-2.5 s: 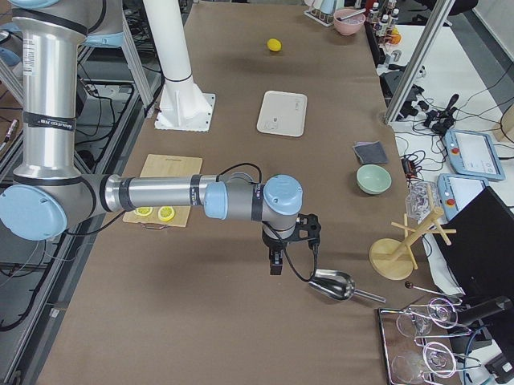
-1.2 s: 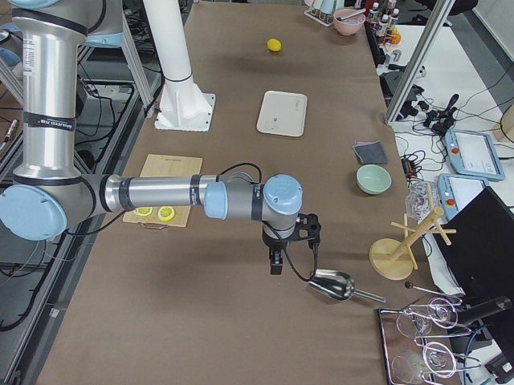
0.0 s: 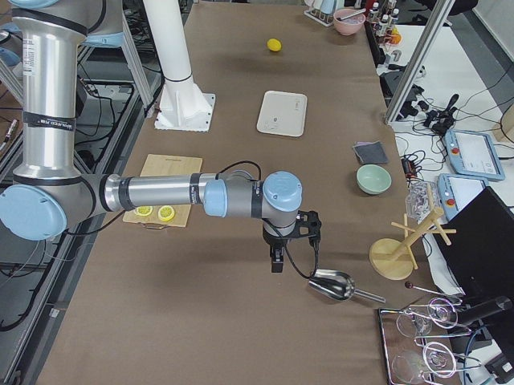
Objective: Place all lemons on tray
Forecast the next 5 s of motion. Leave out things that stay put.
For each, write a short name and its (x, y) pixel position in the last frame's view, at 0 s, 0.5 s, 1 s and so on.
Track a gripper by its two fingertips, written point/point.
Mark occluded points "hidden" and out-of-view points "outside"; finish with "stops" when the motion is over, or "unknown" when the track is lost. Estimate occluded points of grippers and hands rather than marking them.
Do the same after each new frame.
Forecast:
robot's left gripper: outside outside outside outside outside outside/(291, 1) (298, 1)/(296, 6) (305, 0)/(302, 6) stops
robot's right gripper: (275, 238)/(276, 267) (275, 238)/(276, 266) (275, 237)/(276, 266) (280, 225)/(283, 252) (280, 209)/(282, 237) (283, 192)/(285, 220) (287, 180)/(292, 205) (291, 165)/(292, 187) (286, 161)/(282, 180) (283, 166)/(276, 183) (282, 172)/(276, 189)

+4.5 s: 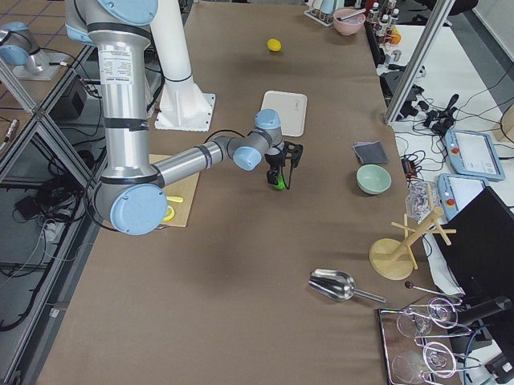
green lime: (279, 182) (279, 182) (281, 177) (284, 152) (287, 127) (288, 116) (288, 114) (287, 111) stops
robot's left gripper: (306, 1)/(302, 6) (306, 0)/(302, 6) (305, 1)/(301, 6) (304, 2)/(300, 7) (305, 7)/(301, 12) (298, 21)/(293, 25) (294, 30)/(288, 35) (284, 40)/(279, 45) (280, 42)/(274, 48) (274, 44)/(268, 49) (271, 47)/(266, 52)
robot's right gripper: (282, 167)/(276, 184) (283, 173)/(276, 189) (285, 173)/(281, 184) (290, 144)/(286, 155) (290, 117)/(288, 128) (290, 108)/(288, 119) stops

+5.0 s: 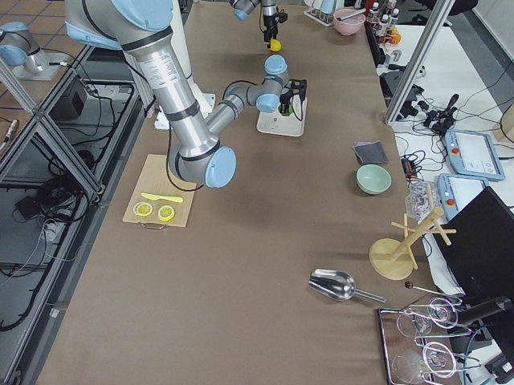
yellow lemon: (274, 45) (274, 46) (280, 59) (287, 72) (289, 83) (285, 91) (281, 98) (279, 103) stops
green lime: (286, 109) (284, 108) (283, 112) (282, 117) stops
robot's left gripper: (271, 47)/(266, 52) (271, 49)/(267, 52) (281, 57)/(280, 58) (288, 70)/(288, 71) (282, 90)/(282, 93) (277, 101)/(277, 105) (285, 89)/(285, 95) (297, 64)/(294, 73) (299, 37)/(294, 47) (288, 4)/(284, 14) outside
robot's right gripper: (288, 105)/(287, 115) (287, 105)/(286, 114) (287, 108)/(286, 118) (285, 112)/(283, 122) (289, 104)/(287, 120) (300, 102)/(298, 119) (309, 111)/(308, 128) (313, 134)/(319, 151) (321, 164)/(330, 183) (316, 209)/(326, 231) (297, 240)/(307, 268)

